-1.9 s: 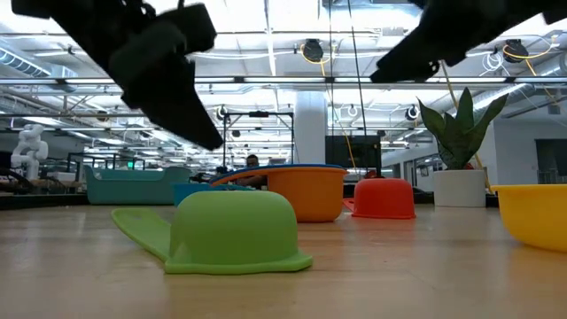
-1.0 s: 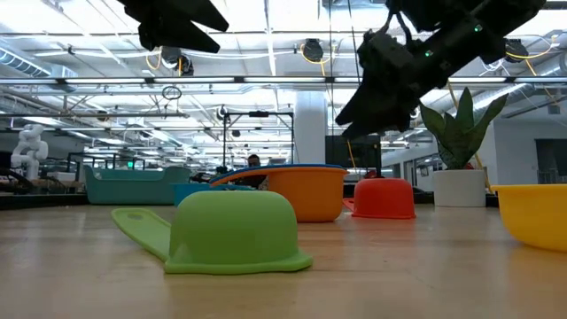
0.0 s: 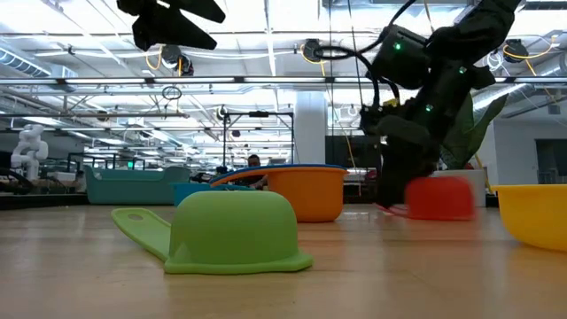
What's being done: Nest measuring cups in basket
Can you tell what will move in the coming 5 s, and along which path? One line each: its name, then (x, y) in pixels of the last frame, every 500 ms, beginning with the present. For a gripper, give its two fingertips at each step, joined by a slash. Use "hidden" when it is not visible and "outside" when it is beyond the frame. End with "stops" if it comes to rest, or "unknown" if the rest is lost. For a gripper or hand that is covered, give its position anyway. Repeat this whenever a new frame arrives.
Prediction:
red measuring cup: (434, 200) (452, 201) (470, 202) (484, 202) (484, 202) (487, 202) (496, 197) (513, 186) (528, 178) (537, 173) (535, 169)
robot's left gripper: (217, 45)/(224, 20) (201, 26)/outside (203, 28)/outside (216, 43)/(222, 20) (224, 56)/(233, 40) (225, 59)/(234, 43) (225, 58)/(234, 42) (225, 59)/(233, 42) (226, 57)/(235, 39) (274, 38)/(289, 19) (351, 73)/(374, 54)
robot's right gripper: (376, 212)/(384, 212) (403, 205)/(411, 210) (398, 162)/(401, 173) (397, 180)/(389, 190) (412, 205)/(393, 213) (414, 211)/(400, 216) (410, 215)/(409, 215) (417, 191)/(417, 191) (431, 154)/(431, 154) (448, 146)/(448, 146) (452, 144)/(452, 144)

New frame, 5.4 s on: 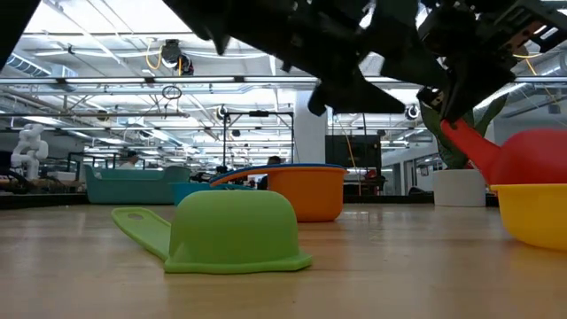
red measuring cup: (528, 166) (512, 150) (477, 131) (400, 108) (341, 44) hidden (341, 0) (338, 0) (338, 0) (341, 0) (347, 3)
robot's left gripper: (401, 107)/(442, 84) (416, 124)/(463, 99) (424, 113)/(453, 93) (408, 89)/(409, 88) (353, 16)/(353, 15) outside outside outside outside outside outside
robot's right gripper: (444, 129)/(443, 129) (434, 111)/(434, 111) (409, 85)/(409, 85) (407, 67)/(407, 68) (413, 40)/(405, 51) (400, 18)/(389, 32) (361, 28)/(354, 41) (357, 15)/(349, 29) (355, 14)/(354, 15) (366, 10)/(366, 10) (378, 24)/(378, 24)

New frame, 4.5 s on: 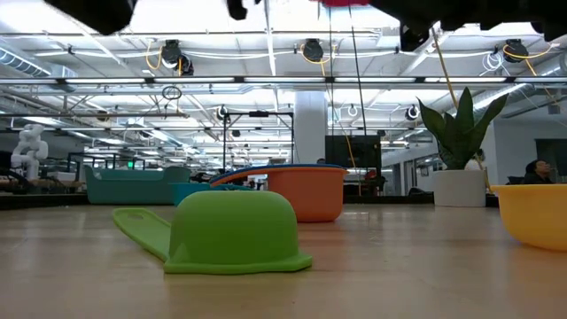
red measuring cup: (341, 0) (347, 3) (346, 20) (336, 48) (334, 52) (337, 51) (341, 50) (325, 67) (299, 85) (299, 100) (298, 115)
robot's left gripper: outside outside outside outside (271, 19)/(280, 16) (281, 22)/(289, 20) (290, 23)/(291, 23) (276, 29)/(276, 29) (256, 37)/(256, 37) (250, 40)/(250, 41) (257, 64)/(257, 64)
robot's right gripper: (366, 10)/(366, 10) (378, 24)/(378, 24) (387, 50)/(387, 50) (372, 83)/(372, 83) (371, 81)/(371, 81) (375, 84)/(375, 84) (379, 83)/(379, 83) (393, 83)/(389, 85) (404, 90)/(399, 94) (385, 65)/(384, 71) (379, 52)/(378, 59)

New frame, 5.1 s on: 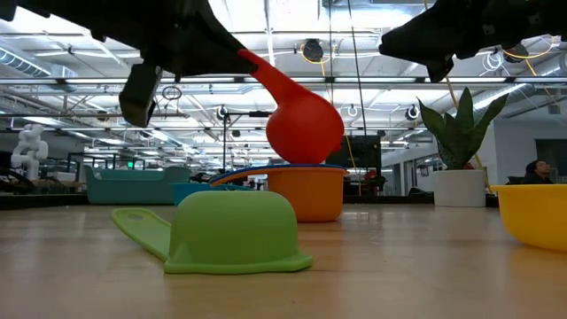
red measuring cup: (298, 118) (308, 129) (309, 144) (307, 149) (305, 170) (304, 174) (303, 178) stops
robot's left gripper: (259, 66)/(259, 66) (273, 78)/(272, 81) (276, 87)/(270, 103) (269, 101)/(256, 131) (232, 149)/(216, 171) (206, 146)/(194, 152) (230, 136)/(229, 132) (250, 164)/(260, 164) (248, 190)/(254, 197) (251, 193)/(254, 194) (247, 193)/(249, 192)
robot's right gripper: (379, 53)/(377, 60) (382, 50)/(380, 57) (385, 47)/(383, 55) (385, 47)/(383, 55) (390, 40)/(387, 48) (397, 34)/(393, 43) (392, 45)/(389, 53) (387, 65)/(384, 70) stops

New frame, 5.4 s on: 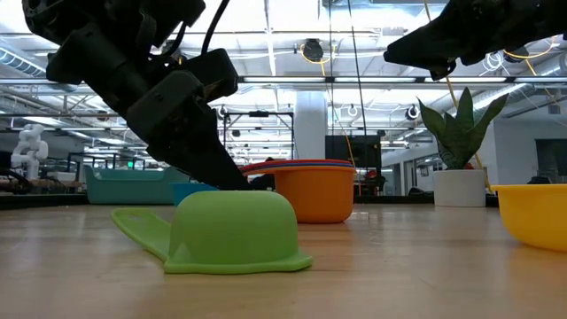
light blue measuring cup: (206, 196) (206, 196) (206, 196) (206, 196) (206, 196) (206, 196) (206, 196) (206, 196) (205, 195) (202, 191) (198, 187)
robot's left gripper: (247, 192)/(249, 192) (247, 192)/(247, 192) (244, 192)/(245, 191) (225, 156)/(223, 152) (207, 119)/(199, 106) (205, 117)/(200, 102) (188, 105)/(176, 85) (166, 121)/(152, 109) (159, 135)/(151, 136) (201, 159)/(193, 176) (195, 194)/(186, 206)
robot's right gripper: (385, 63)/(382, 68) (385, 63)/(382, 68) (384, 60)/(382, 65) (398, 45)/(393, 53) (510, 34)/(496, 51) outside outside outside (536, 128)/(509, 145) (499, 103)/(477, 124) (499, 102)/(477, 124)

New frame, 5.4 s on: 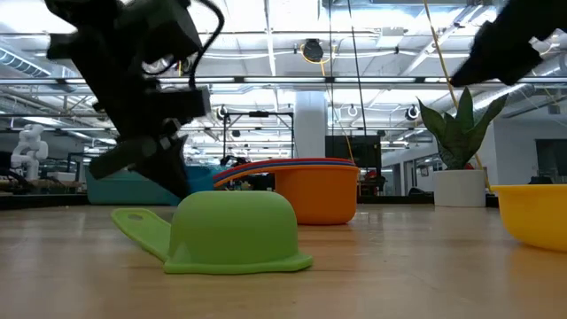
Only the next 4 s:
robot's left gripper: (190, 196)/(189, 197) (217, 52)/(216, 52) outside outside stops
robot's right gripper: (468, 73)/(451, 100) (411, 39)/(406, 60) outside outside outside outside outside outside outside

